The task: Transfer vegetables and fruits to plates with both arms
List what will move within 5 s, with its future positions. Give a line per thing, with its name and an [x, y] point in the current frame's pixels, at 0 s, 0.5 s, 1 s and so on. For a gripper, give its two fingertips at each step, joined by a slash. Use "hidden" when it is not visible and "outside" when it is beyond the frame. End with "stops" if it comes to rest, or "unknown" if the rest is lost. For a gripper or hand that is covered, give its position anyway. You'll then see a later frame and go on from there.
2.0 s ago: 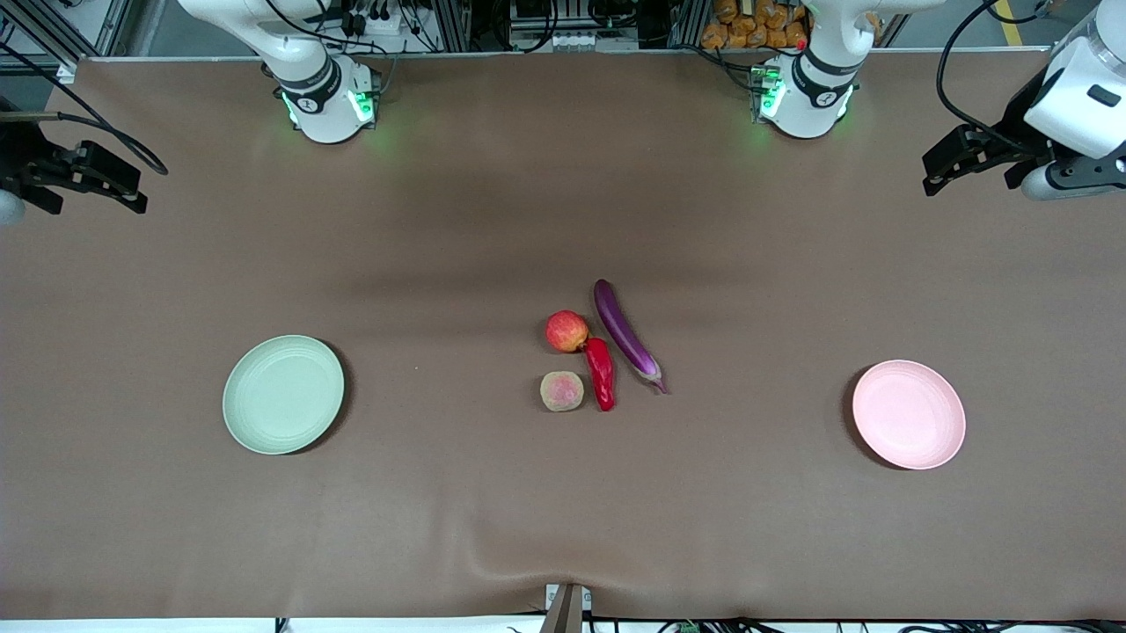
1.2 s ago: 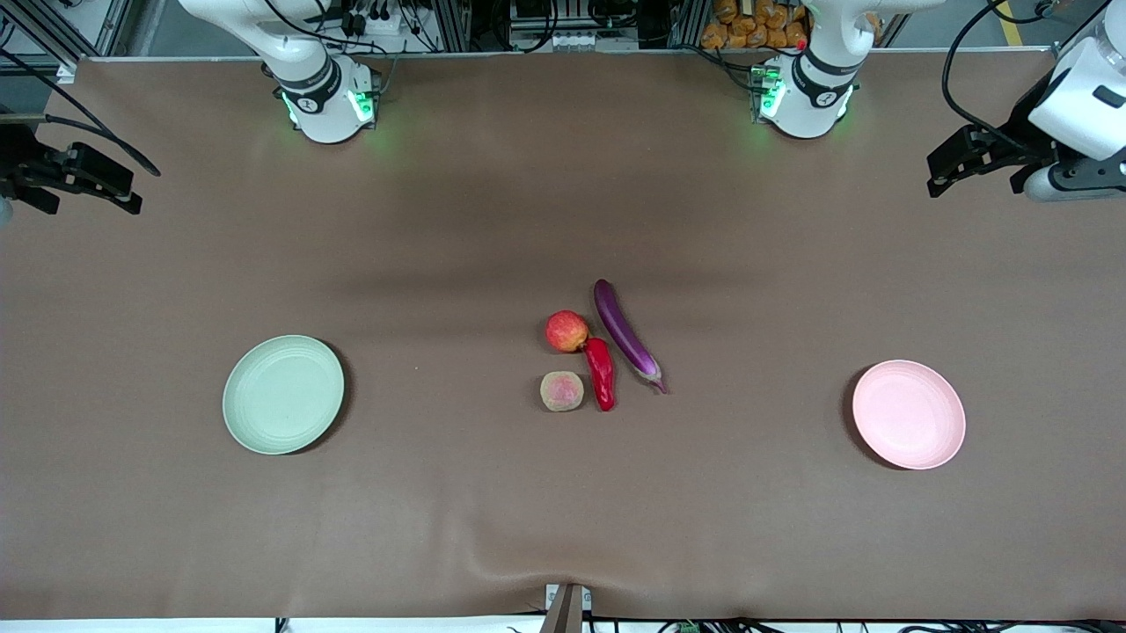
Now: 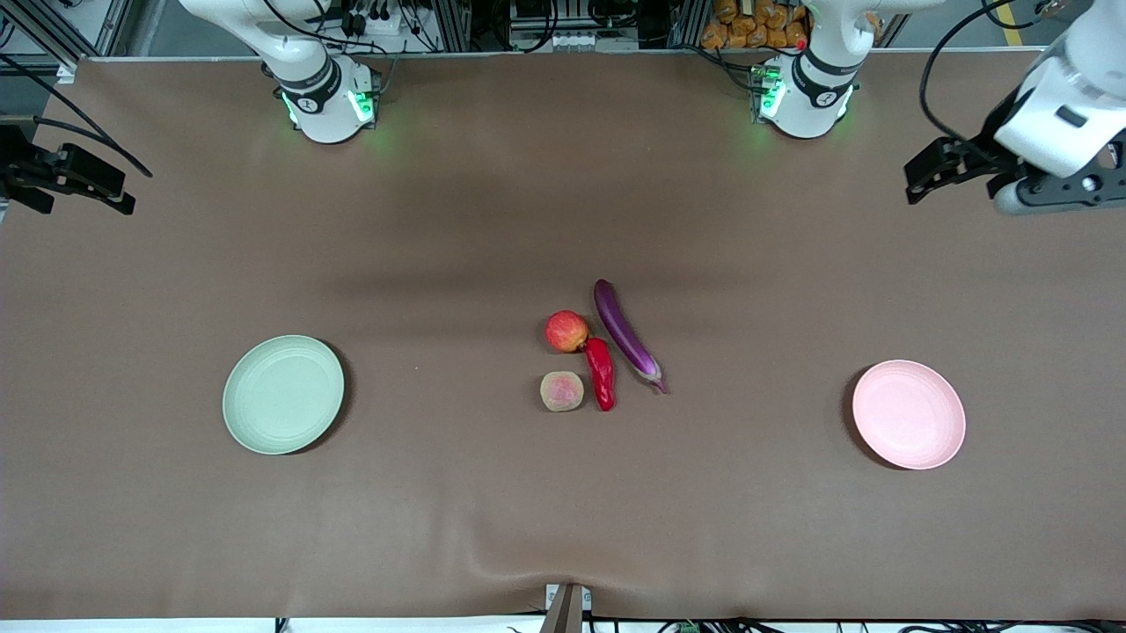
purple eggplant: [625, 334] [625, 334] [625, 334] [625, 334] [625, 334] [637, 339] [709, 348] [820, 349] [873, 356] [914, 364] [923, 378]
robot's left gripper: [912, 199]/[985, 193] [819, 256]/[884, 246] [706, 295]/[759, 279] [638, 331]/[677, 308] [622, 357]/[652, 335] [627, 357]/[644, 345] [700, 373]/[716, 365] [856, 382]/[875, 377] [913, 380]/[931, 376] [903, 389]/[920, 385] [920, 405]/[937, 402]
robot's right gripper: [55, 207]/[131, 207] [56, 207]/[131, 207] [56, 207]/[131, 207] [51, 207]/[126, 208] [52, 207]/[127, 208] [52, 207]/[127, 208] [51, 207]/[126, 208] [49, 206]/[124, 208] [54, 208]/[128, 209] [133, 259]/[200, 255] [319, 323]/[375, 324]

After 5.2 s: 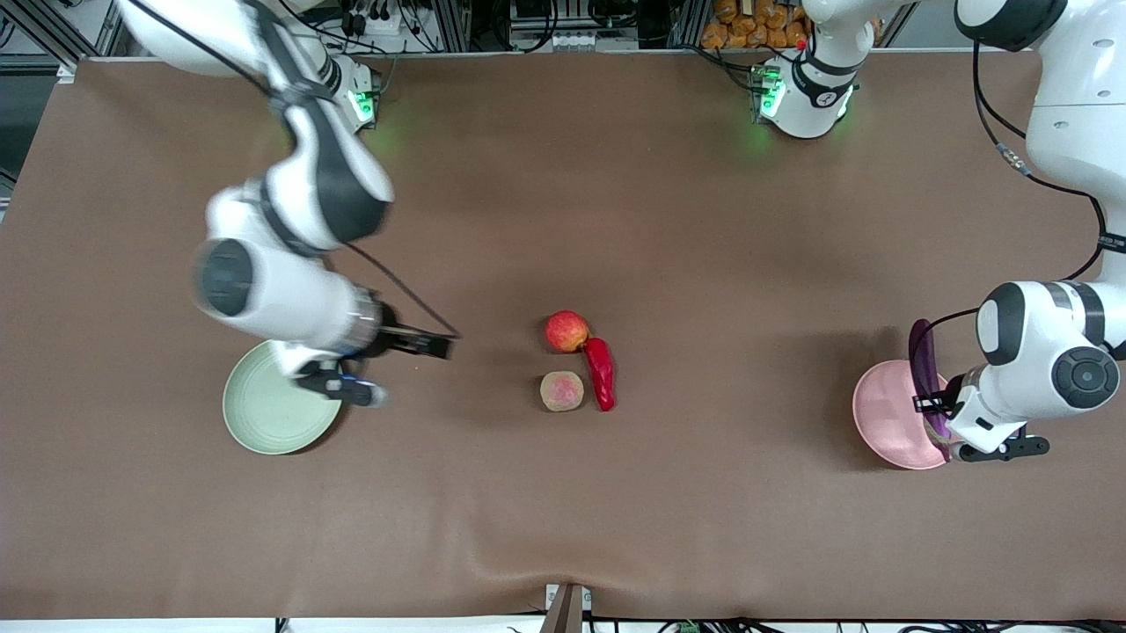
red pomegranate: [566, 331] [566, 331] [566, 331] [566, 331] [565, 332] [542, 335] [427, 359] [283, 372] [255, 373] [261, 369] [266, 366]
red chili pepper: [600, 371] [600, 371] [600, 371] [600, 371] [600, 371] [600, 371] [600, 371] [600, 371] [600, 373] [692, 388] [809, 401]
robot's left gripper: [921, 406]/[939, 404] [915, 408]/[950, 404] [888, 405]/[937, 397] [783, 396]/[828, 377] [703, 382]/[743, 355] [635, 385]/[668, 353] [592, 378]/[623, 351] [592, 376]/[620, 357] [591, 375]/[607, 364] [655, 395]/[668, 385] [805, 402]/[819, 394]
robot's right gripper: [394, 338]/[444, 349] [489, 346]/[533, 361] [517, 331]/[560, 345] [538, 310]/[582, 322] [552, 313]/[587, 325] [526, 310]/[562, 321] [409, 333]/[451, 340] [254, 361]/[296, 364] [228, 358]/[266, 361] [236, 358]/[279, 360] [260, 352]/[303, 356]

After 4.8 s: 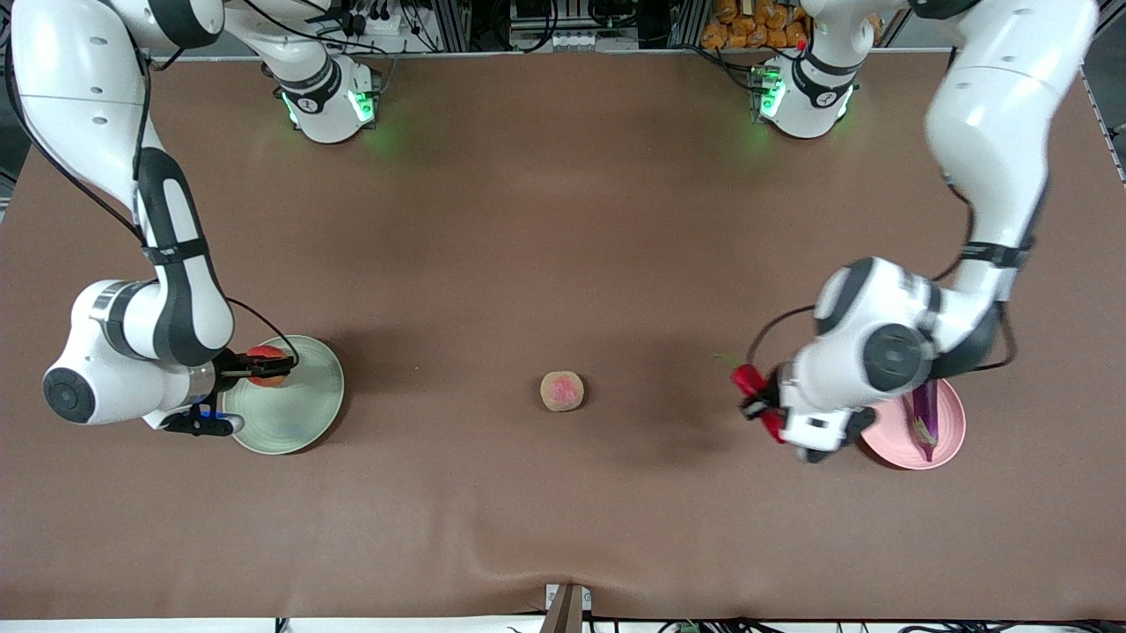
red chili pepper: [760, 399] [891, 405] [922, 415] [900, 414] stops
pale pink peach: [561, 390] [561, 390] [561, 390] [561, 390] [560, 391] [558, 392] [556, 394] [504, 395] [375, 396] [310, 397] [303, 396]
robot's left gripper: [749, 403]/[763, 393] [881, 403]/[897, 397] [911, 413]/[928, 409] [888, 420]/[918, 415] [917, 432]/[971, 428] [1017, 378]/[1094, 371] [998, 326]/[1080, 321] [970, 254]/[1049, 248] [949, 209]/[1023, 204] [941, 208]/[1015, 204] [951, 209]/[1026, 203]
robot's right gripper: [245, 356]/[289, 359] [335, 342]/[379, 355] [455, 345]/[491, 375] [532, 349]/[566, 376] [534, 353]/[569, 380] [542, 364]/[577, 388] [549, 372]/[575, 391] [497, 373]/[522, 396] [359, 379]/[392, 392] [265, 387]/[296, 396] [278, 386]/[317, 397]

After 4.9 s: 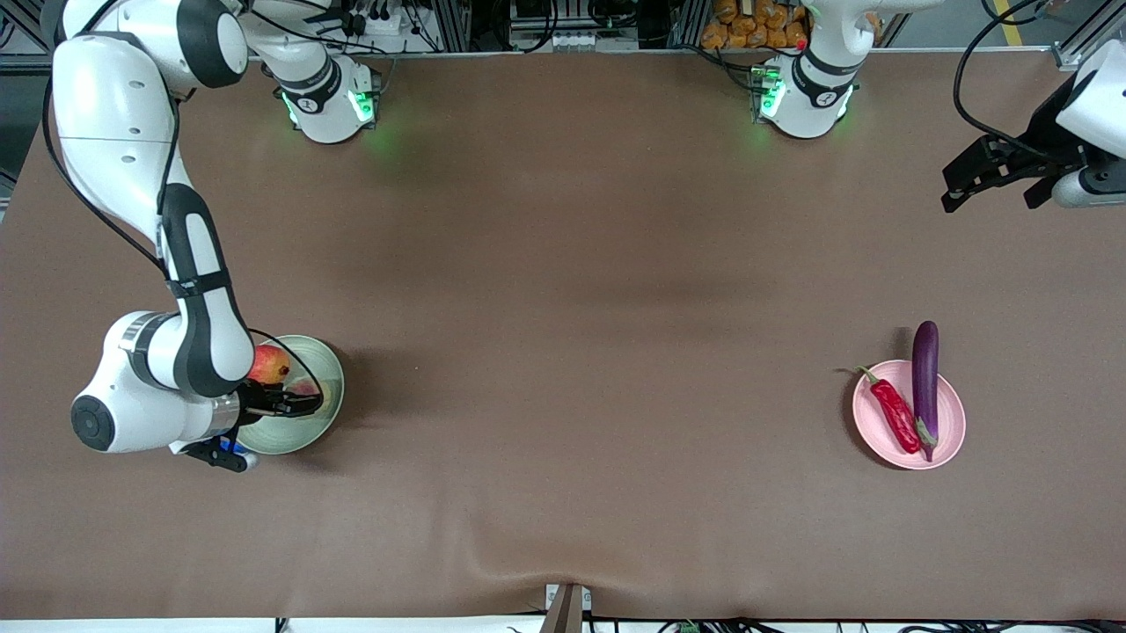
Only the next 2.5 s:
robot's right gripper: [282, 386]/[317, 396] [250, 382]/[294, 388] [182, 369]/[233, 368] [50, 295]/[126, 292] [33, 233]/[114, 230] [41, 207]/[121, 204]

